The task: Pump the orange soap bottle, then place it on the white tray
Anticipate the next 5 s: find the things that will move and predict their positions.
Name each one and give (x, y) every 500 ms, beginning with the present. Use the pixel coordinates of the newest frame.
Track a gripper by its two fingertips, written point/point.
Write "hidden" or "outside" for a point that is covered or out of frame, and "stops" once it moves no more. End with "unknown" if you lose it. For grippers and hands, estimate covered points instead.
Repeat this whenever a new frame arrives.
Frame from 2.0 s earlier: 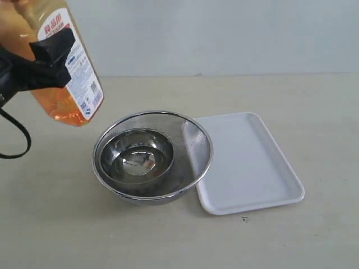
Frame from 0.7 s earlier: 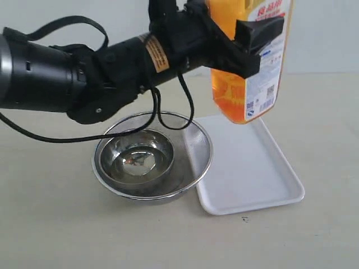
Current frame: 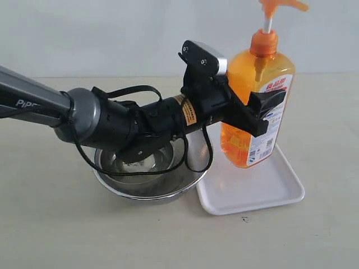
orange soap pump bottle: (257, 98) (250, 104) (246, 102) (242, 101) (244, 105) (244, 108) stops
robot's left gripper: (256, 73)/(286, 92) (250, 80)/(280, 97) (239, 80)/(273, 90) (235, 79)/(269, 87) (236, 84)/(270, 94) (238, 76)/(276, 86) (237, 82)/(275, 95) (229, 93)/(279, 114) (219, 100)/(267, 128) (232, 116)/(235, 118) (230, 110)/(233, 112)

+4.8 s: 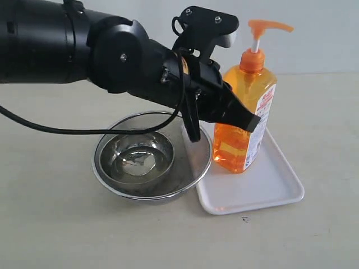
robot's left gripper: (234, 107)/(237, 108) (220, 107)/(223, 108) (156, 163)/(159, 165) (137, 202)/(140, 203) (91, 128)/(94, 129) outside outside outside outside outside outside

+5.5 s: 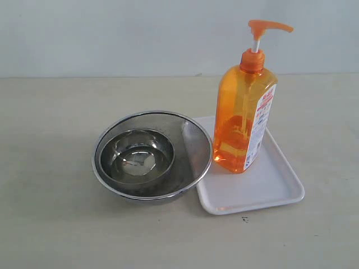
robot's right gripper: outside outside outside outside outside outside outside (318, 59)/(318, 59) (287, 133)/(287, 133) (282, 132)/(282, 132) (255, 140)/(261, 137)

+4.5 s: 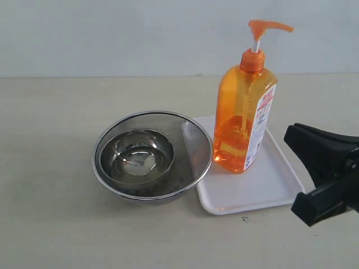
robot's right gripper: (286, 134)/(286, 134) (257, 142)/(260, 141) (238, 129)/(298, 109) (220, 111)/(276, 110) (211, 104)/(264, 110) (217, 102)/(266, 109) (219, 103)/(263, 109) (213, 102)/(268, 106) (216, 73)/(277, 75) (213, 53)/(264, 54) (217, 54)/(267, 54)

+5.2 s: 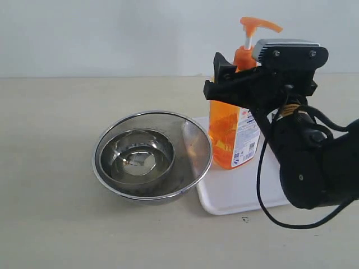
orange soap pump bottle: (240, 106) (233, 106) (231, 105) (233, 107) (237, 111) (242, 111) stops
robot's right gripper: (217, 57)/(259, 56) (221, 56)/(243, 52) (215, 55)/(236, 48) (223, 58)/(242, 48) (222, 66)/(240, 55) (232, 65)/(249, 55) (221, 65)/(269, 44) (235, 71)/(286, 53) (187, 115)/(242, 80) (196, 152)/(265, 115) (206, 153)/(273, 145)

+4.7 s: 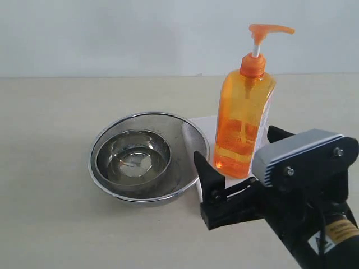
robot's right gripper: (198, 157)/(267, 132) (215, 145)/(280, 145) (210, 127)/(273, 130) (211, 114)/(273, 120) (206, 103)/(268, 109) (211, 111)/(270, 117) (213, 105)/(270, 111) (214, 102)/(270, 107) (223, 102)/(262, 104) (221, 103)/(259, 102) (221, 104)/(258, 100)

